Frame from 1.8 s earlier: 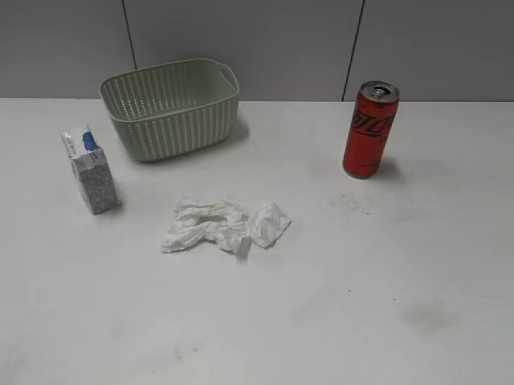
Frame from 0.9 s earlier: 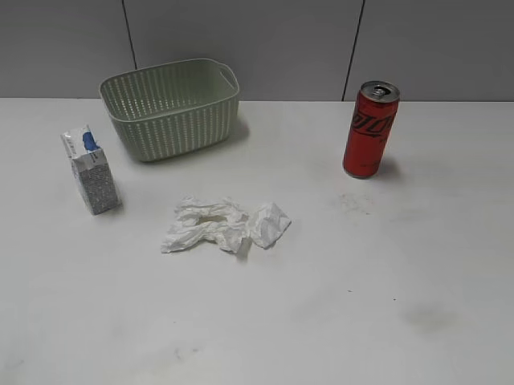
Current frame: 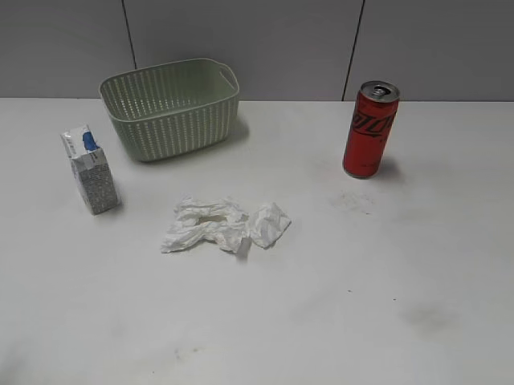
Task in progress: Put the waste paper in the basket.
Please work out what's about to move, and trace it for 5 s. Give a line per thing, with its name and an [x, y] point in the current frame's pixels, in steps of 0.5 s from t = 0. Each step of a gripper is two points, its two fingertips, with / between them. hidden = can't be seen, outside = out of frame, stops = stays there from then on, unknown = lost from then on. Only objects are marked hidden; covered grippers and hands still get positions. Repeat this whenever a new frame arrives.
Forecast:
long crumpled white tissue: [204, 237] [204, 237] [204, 237] [205, 237] [211, 239] [198, 227] [184, 132] [185, 47] [189, 90] [185, 113] [183, 115]
robot's left gripper: outside [35, 237]/[68, 277] [149, 222]/[177, 250] [169, 227]/[195, 254] [175, 236]/[191, 253] [173, 246]/[173, 246] [155, 148]/[155, 148] [164, 41]/[164, 41] [156, 71]/[185, 88] [134, 48]/[170, 68] [145, 117]/[174, 137]

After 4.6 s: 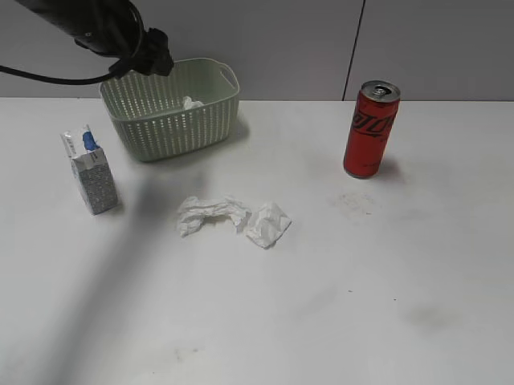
curved crumpled white tissue: [210, 212] [210, 212] [210, 212] [212, 213] [214, 189] [217, 104] [194, 35] [183, 61] hidden hidden hidden
small crumpled white tissue: [268, 225] [268, 225] [268, 225] [268, 225] [270, 226] [274, 232] stops
robot's left gripper: [131, 49]/[166, 69] [149, 134]/[177, 158] [187, 176]/[199, 210] [203, 192]/[209, 224] [204, 221]/[207, 231] [208, 155]/[209, 156] [169, 7]/[170, 9] [146, 42]/[162, 59] [139, 40]/[172, 69] [220, 102]/[239, 133] [279, 197]/[298, 231]

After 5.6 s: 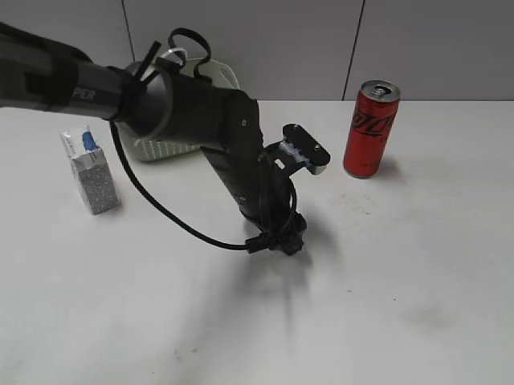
small crumpled white tissue: hidden hidden [248, 109] [206, 25] hidden [169, 113] stops
robot's left gripper: [279, 220]/[294, 248] [285, 233]/[285, 233] [257, 98]/[257, 98] outside [155, 37]/[179, 52] [124, 14]/[164, 35] outside outside outside outside outside

